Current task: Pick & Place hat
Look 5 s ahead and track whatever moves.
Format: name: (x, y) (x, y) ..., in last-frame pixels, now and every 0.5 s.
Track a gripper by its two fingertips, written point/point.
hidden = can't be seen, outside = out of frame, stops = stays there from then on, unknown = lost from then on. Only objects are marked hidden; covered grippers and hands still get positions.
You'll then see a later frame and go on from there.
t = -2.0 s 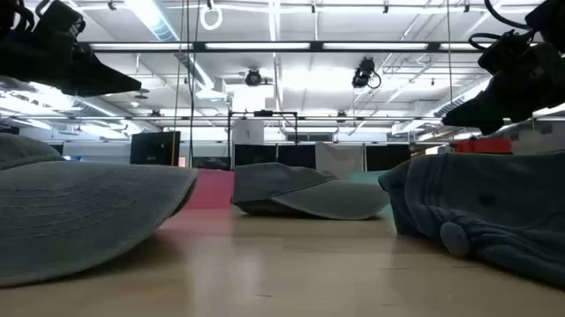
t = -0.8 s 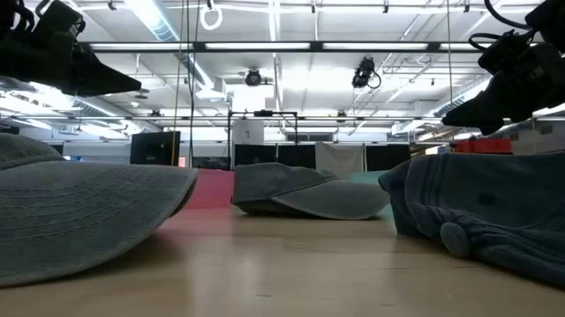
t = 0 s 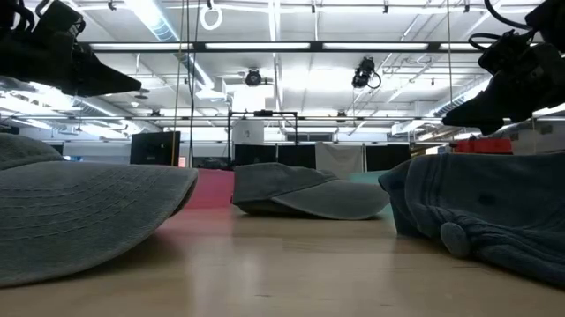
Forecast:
robot's left gripper: (140, 85)/(140, 85) (140, 86)/(140, 85) (140, 85)/(140, 85) (140, 85)/(140, 85) (140, 85)/(140, 85) (140, 84)/(140, 86) (141, 81)/(141, 80) (142, 59)/(142, 56) (140, 24)/(137, 13) outside outside
robot's right gripper: (446, 118)/(442, 123) (446, 118)/(443, 123) (446, 118)/(443, 123) (446, 118)/(443, 123) (446, 119)/(442, 122) (445, 114)/(441, 119) (436, 120)/(438, 125) (435, 117)/(438, 123) (428, 52)/(423, 66) (420, 50)/(410, 71) (507, 131)/(482, 159)

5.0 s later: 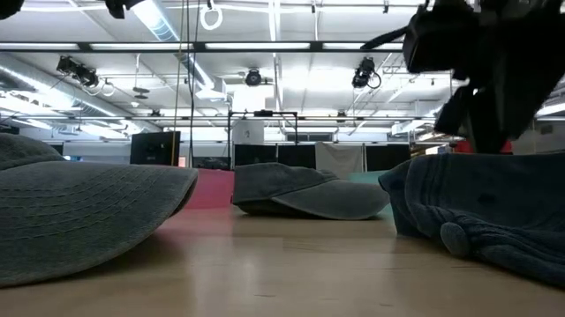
blue denim cap: (494, 214) (499, 216) (484, 117) (467, 133) (450, 148) (433, 164) (432, 185) (432, 190) stops
robot's left gripper: outside outside outside outside outside outside outside outside (173, 2)/outside (169, 74)/(173, 65) (81, 135)/(86, 132)
robot's right gripper: (507, 131)/(482, 159) (511, 212)/(495, 220) (462, 106)/(461, 107) (416, 81)/(416, 81) (401, 107)/(401, 107) (412, 150)/(412, 150) (406, 163)/(405, 162) (421, 166)/(415, 163) (406, 134)/(402, 132) (381, 123)/(378, 122) (360, 117)/(359, 116)

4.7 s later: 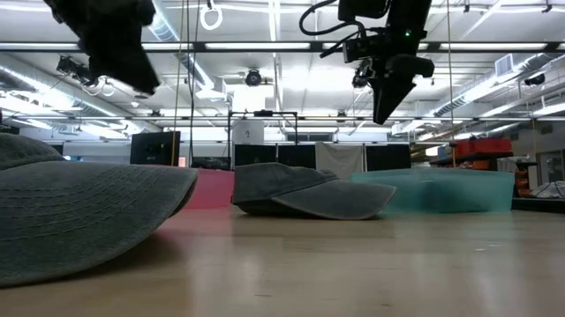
dark navy cap: hidden hidden hidden hidden hidden (221, 105) (260, 103) (291, 101) (298, 102) (309, 104) (363, 122)
robot's left gripper: (154, 94)/(157, 87) (49, 145)/(53, 144) (27, 150)/(34, 151) (4, 174)/(7, 178) (61, 151)/(61, 151) (175, 87)/(175, 87) (251, 101)/(251, 101) (272, 85)/(272, 85) (279, 74)/(279, 74) (275, 76)/(278, 78) (271, 80)/(276, 83)
robot's right gripper: (379, 123)/(376, 121) (352, 114)/(351, 113) (348, 113)/(348, 112) (344, 111)/(344, 110) (328, 101)/(328, 102) (309, 78)/(308, 80) (291, 52)/(293, 53) (293, 61)/(295, 59) (301, 76)/(302, 75) (317, 91)/(317, 91) (391, 106)/(391, 106)

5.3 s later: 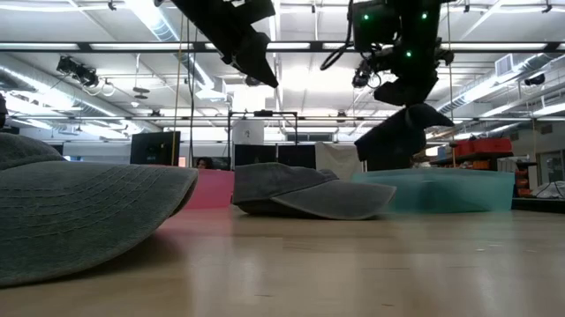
dark navy cap: (401, 134) (411, 169) stops
gray baseball cap: (307, 193) (307, 193) (307, 193) (307, 193) (307, 193) (309, 194) (293, 178) (247, 136) (200, 93) (191, 125) (182, 157)
robot's left gripper: (271, 81)/(275, 84) (267, 86)/(270, 90) (266, 86)/(270, 90) (257, 95)/(260, 100) (278, 121)/(275, 124) (302, 172)/(299, 179) (295, 196)/(295, 197) (277, 129)/(277, 129) (209, 57)/(208, 57) (166, 116)/(165, 116) (175, 158)/(174, 158)
robot's right gripper: (412, 114)/(412, 114) (429, 155)/(429, 155) (434, 170)/(440, 166) (430, 141)/(435, 135) (403, 132)/(408, 128) (410, 133)/(413, 129) (408, 133)/(412, 129) (407, 133)/(410, 129) (402, 133)/(405, 129) (396, 133)/(400, 129) (391, 132)/(395, 129)

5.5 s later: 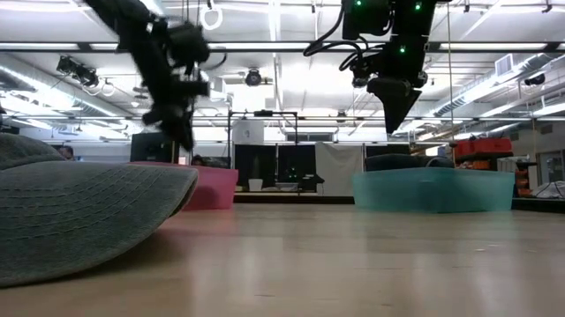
gray baseball cap: (66, 209) (66, 209) (66, 209) (66, 209) (65, 185) (75, 93) (105, 118) (135, 143) (148, 152) (157, 158) (157, 158)
robot's left gripper: (193, 146)/(189, 151) (199, 82)/(187, 75) (107, 99)/(68, 76) (65, 177)/(3, 166) (38, 191)/(33, 191) (102, 73)/(102, 73) (154, 82)/(154, 82) (172, 131)/(172, 131) (181, 147)/(179, 147) (183, 146)/(173, 146) (175, 129)/(171, 131)
robot's right gripper: (389, 132)/(393, 129) (388, 132)/(391, 129) (384, 131)/(388, 128) (378, 130)/(383, 128) (378, 130)/(383, 128) (376, 130)/(381, 128) (368, 128)/(373, 126) stops

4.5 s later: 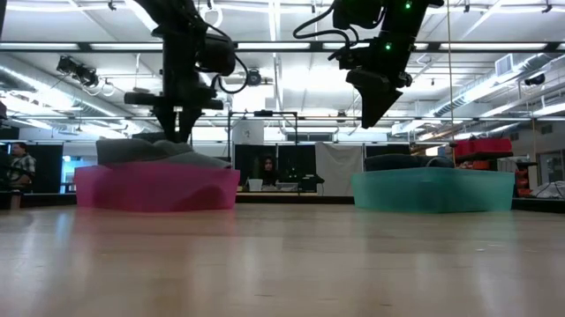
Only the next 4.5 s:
robot's left gripper: (183, 146)/(173, 146) (175, 129)/(171, 131) (153, 65)/(153, 65) (161, 46)/(161, 46) (151, 55)/(151, 54) (154, 69)/(154, 69) (154, 80)/(154, 79) stops
robot's right gripper: (364, 127)/(369, 125) (368, 128)/(372, 125) (382, 72)/(382, 74) (410, 34)/(402, 42) (449, 39)/(438, 48) (447, 72)/(438, 80) (447, 79)/(438, 86) stops

